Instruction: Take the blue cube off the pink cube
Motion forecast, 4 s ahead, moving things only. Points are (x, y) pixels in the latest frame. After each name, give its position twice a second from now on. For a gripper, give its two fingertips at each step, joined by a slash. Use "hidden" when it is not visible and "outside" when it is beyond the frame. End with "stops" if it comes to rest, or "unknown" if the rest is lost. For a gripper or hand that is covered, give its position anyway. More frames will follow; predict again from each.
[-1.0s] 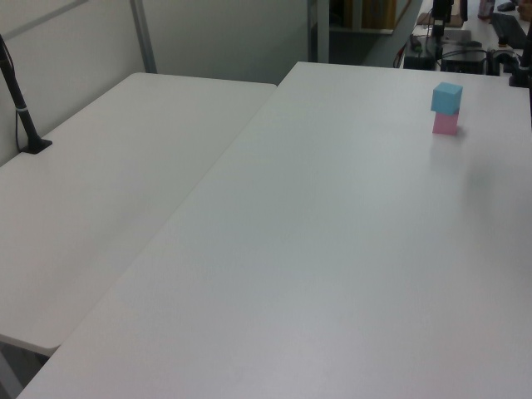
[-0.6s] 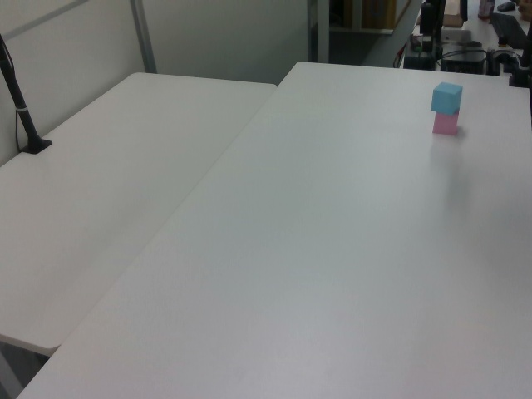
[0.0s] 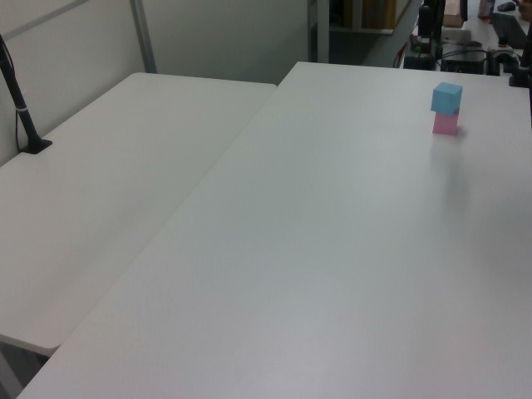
blue cube: (446, 99) (446, 99) (446, 99) (446, 99) (436, 98) (409, 145) (422, 181) (426, 190) (426, 190)
robot gripper: (424, 53)/(434, 37) (431, 57)/(440, 42) (441, 89)/(450, 73) (441, 104)/(450, 88) (434, 104)/(438, 91) (409, 153)/(410, 137) (424, 190)/(422, 172) (424, 188)/(423, 167) (418, 159)/(416, 135)

